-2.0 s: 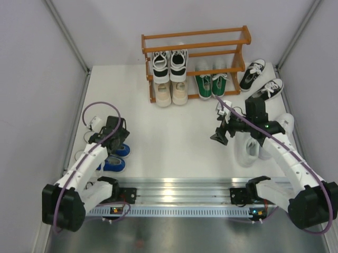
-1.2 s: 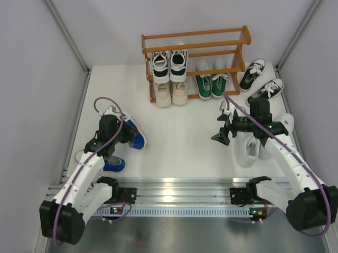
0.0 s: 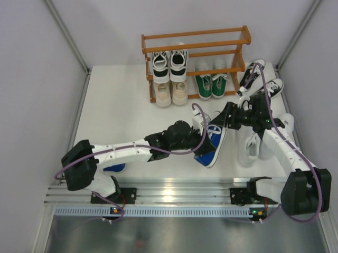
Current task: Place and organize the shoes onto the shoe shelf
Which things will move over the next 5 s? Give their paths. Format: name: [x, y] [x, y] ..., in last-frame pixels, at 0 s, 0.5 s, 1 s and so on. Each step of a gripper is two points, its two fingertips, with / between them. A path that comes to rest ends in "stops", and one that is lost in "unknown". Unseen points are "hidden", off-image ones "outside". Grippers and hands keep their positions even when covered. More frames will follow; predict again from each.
blue sneaker: [212, 140] [219, 143] [214, 157] [215, 164] [216, 163] [201, 155] [198, 150] [198, 148] [218, 120] [224, 96] [226, 76]
robot's left gripper: [216, 148]/[216, 148] [207, 146]/[216, 156] [189, 141]/[198, 157] [196, 145]/[201, 158] [201, 149]/[203, 153] [177, 146]/[179, 146] [176, 144]/[179, 143] [176, 141]/[178, 140] [152, 119]/[164, 121] [126, 127]/[144, 133] [124, 128]/[142, 134]
robot's right gripper: [211, 122]/[219, 124] [215, 125]/[217, 123] [205, 142]/[205, 139] [204, 156]/[203, 152] [205, 157]/[203, 151] [212, 154]/[214, 134] [215, 154]/[215, 142] [213, 149]/[213, 148] [230, 113]/[230, 113] [239, 90]/[239, 89] [239, 68]/[240, 68]

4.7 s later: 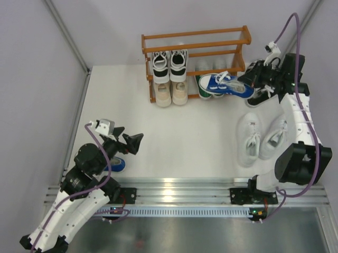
blue sneaker: [226, 85] [227, 68] [227, 60] [226, 60] [226, 60] [225, 60] [227, 59] stops
robot's left gripper: [124, 127]/[142, 133] [123, 128]/[141, 133] [122, 127]/[140, 133] [122, 128]/[141, 133] [123, 128]/[141, 133] [123, 128]/[141, 133] [123, 129]/[142, 133] [124, 129]/[142, 133] [122, 131]/[140, 131] [115, 150]/[128, 138] [111, 160]/[118, 147]
robot's right gripper: [239, 78]/[239, 78] [239, 62]/[239, 62] [240, 56]/[240, 56] [236, 55]/[236, 55] [237, 59]/[237, 59] [237, 59]/[237, 60] [239, 56]/[239, 56] [241, 49]/[241, 52] [238, 51]/[241, 58] [233, 85]/[248, 79] [231, 116]/[245, 106]

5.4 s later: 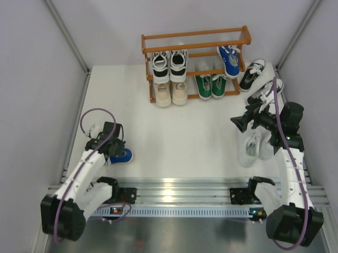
blue sneaker: [109, 155] [141, 138] [180, 141] [211, 144] [214, 147] [217, 156] [217, 157] [211, 154] [201, 147] [199, 141] [199, 141]
robot's left gripper: [121, 147]/[121, 147] [149, 143]/[149, 143] [188, 161]/[188, 161] [210, 159]/[210, 159] [206, 150]/[214, 163] [197, 147]/[202, 161] [207, 147]/[211, 159] [210, 149]/[211, 151] [192, 143]/[194, 142] [189, 137]/[191, 135] [189, 137]/[191, 136]
robot's right gripper: [232, 118]/[246, 107] [228, 123]/[237, 114] [210, 124]/[219, 116] [210, 123]/[223, 125] [215, 123]/[217, 122] [207, 138]/[207, 134] [207, 140]/[205, 135] [207, 141]/[206, 133] [217, 154]/[211, 135] [216, 167]/[211, 159] [221, 170]/[214, 160]

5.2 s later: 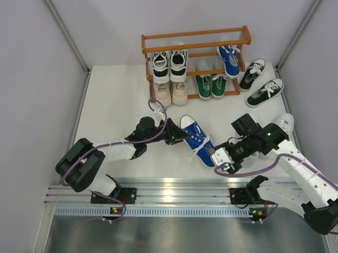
blue sneaker: [199, 141] [199, 142] [200, 139] [207, 121] [210, 95] [209, 82] [209, 80] [209, 77] [210, 68] [212, 57] [214, 55]
robot's left gripper: [189, 137]/[191, 135] [189, 138]/[191, 136] [190, 136]/[192, 134] [184, 131]/[190, 127] [156, 121]/[168, 126] [137, 128]/[151, 137] [135, 131]/[149, 141] [135, 132]/[149, 141] stops
robot's right gripper: [222, 170]/[215, 158] [221, 170]/[214, 158] [215, 162]/[214, 160] [221, 148]/[221, 147] [221, 124]/[221, 123] [215, 96]/[215, 95] [217, 95]/[216, 94] [216, 96]/[216, 96] [217, 81]/[217, 80] [216, 80]/[216, 79] [217, 73]/[217, 69]

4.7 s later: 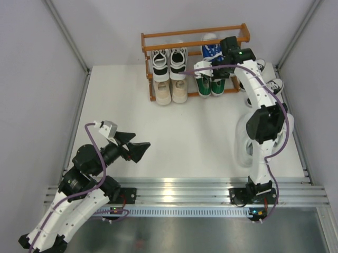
robot's right gripper: [216, 77]/[216, 76] [217, 72]/[217, 67] [217, 71]/[217, 62] [215, 70]/[216, 67] [214, 71]/[214, 68] [216, 72]/[217, 69] [218, 73]/[219, 64] [215, 74]/[218, 59] [219, 69]/[225, 61] [218, 75]/[225, 70] [215, 72]/[219, 70]

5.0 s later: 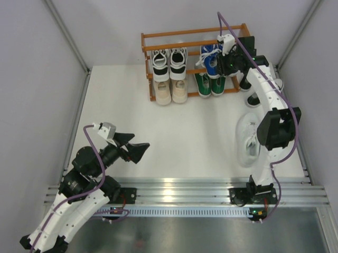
robot's right gripper: [215, 72]/[218, 71] [215, 72]/[218, 71] [223, 69]/[226, 68] [213, 70]/[224, 63] [208, 72]/[219, 65] [215, 69]/[219, 67] [215, 69]/[224, 65] [218, 71]/[235, 60] [268, 119]/[286, 115] [275, 142]/[290, 140] [289, 145]/[290, 144]

